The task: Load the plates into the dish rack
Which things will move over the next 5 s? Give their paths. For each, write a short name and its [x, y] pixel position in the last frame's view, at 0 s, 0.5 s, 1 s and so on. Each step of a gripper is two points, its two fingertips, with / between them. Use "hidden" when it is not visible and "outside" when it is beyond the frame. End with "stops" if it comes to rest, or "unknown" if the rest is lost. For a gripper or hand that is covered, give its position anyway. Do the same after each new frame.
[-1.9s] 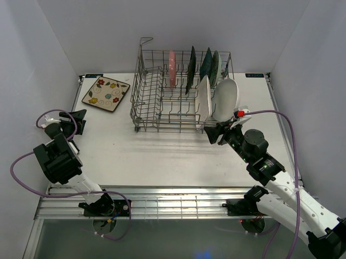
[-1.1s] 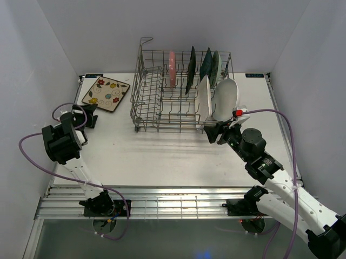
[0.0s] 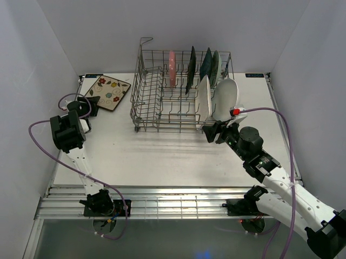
square cream floral plate: [107, 93] [109, 92] [107, 98] [101, 99] [96, 93] [92, 86] [94, 82] [100, 84] [116, 85] [128, 88] [133, 91]
robot's left gripper: [99, 105]/[99, 97] [101, 103]/[101, 103] [98, 108]/[98, 108] [93, 111]/[93, 111] [85, 105]/[85, 105] [80, 100]/[80, 100] [81, 96]/[81, 96] [86, 97]/[86, 97] [99, 96]/[99, 96] [111, 97]/[111, 97] [114, 99]/[114, 99]
robot's right gripper: [203, 126]/[214, 123] [203, 126]/[214, 123] [202, 127]/[213, 123] [202, 127]/[213, 123] [201, 128]/[213, 124] [199, 129]/[210, 125] [190, 128]/[200, 123] [176, 119]/[186, 114] [161, 102]/[169, 100] [157, 97]/[164, 98] [154, 91]/[158, 93]

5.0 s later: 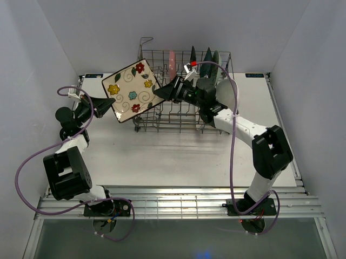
square cream floral plate: [133, 91] [133, 91] [132, 90] [134, 92] [137, 94] [144, 96] [159, 92] [180, 85] [192, 80] [194, 86] [192, 87]
robot's left gripper: [114, 99]/[114, 99] [114, 99]/[114, 99] [114, 99]/[114, 97] [115, 100]/[113, 94] [114, 99]/[113, 93] [110, 97]/[110, 91] [104, 96]/[105, 90] stops
robot's right gripper: [154, 92]/[159, 93] [154, 92]/[156, 93] [154, 92]/[155, 92] [155, 92]/[155, 92] [158, 94]/[159, 94] [166, 96]/[166, 96] [181, 93]/[181, 93] [201, 87]/[201, 87] [210, 83]/[210, 83] [206, 88]/[206, 88] [200, 86]/[200, 86]

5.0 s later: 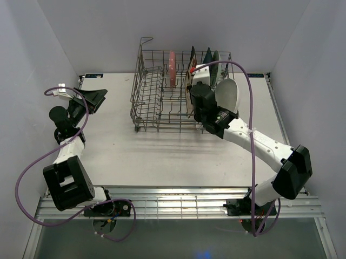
square cream floral plate: [192, 87] [190, 93] [190, 97] [190, 100] stops
robot's left gripper: [103, 97]/[106, 90] [103, 97]/[106, 90] [103, 97]/[106, 90] [103, 97]/[106, 90] [103, 97]/[106, 90] [103, 97]/[106, 90] [103, 96]/[106, 90] [100, 92]/[104, 88] [97, 93]/[105, 91] [96, 100]/[109, 102] [95, 109]/[112, 113]
robot's right gripper: [200, 86]/[200, 86] [196, 88]/[196, 88] [192, 91]/[193, 91] [192, 96]/[193, 96] [191, 96]/[193, 96] [187, 90]/[197, 90] [188, 83]/[208, 84] [199, 98]/[219, 96] [217, 115]/[235, 112] [220, 125]/[238, 123] [221, 134]/[237, 133]

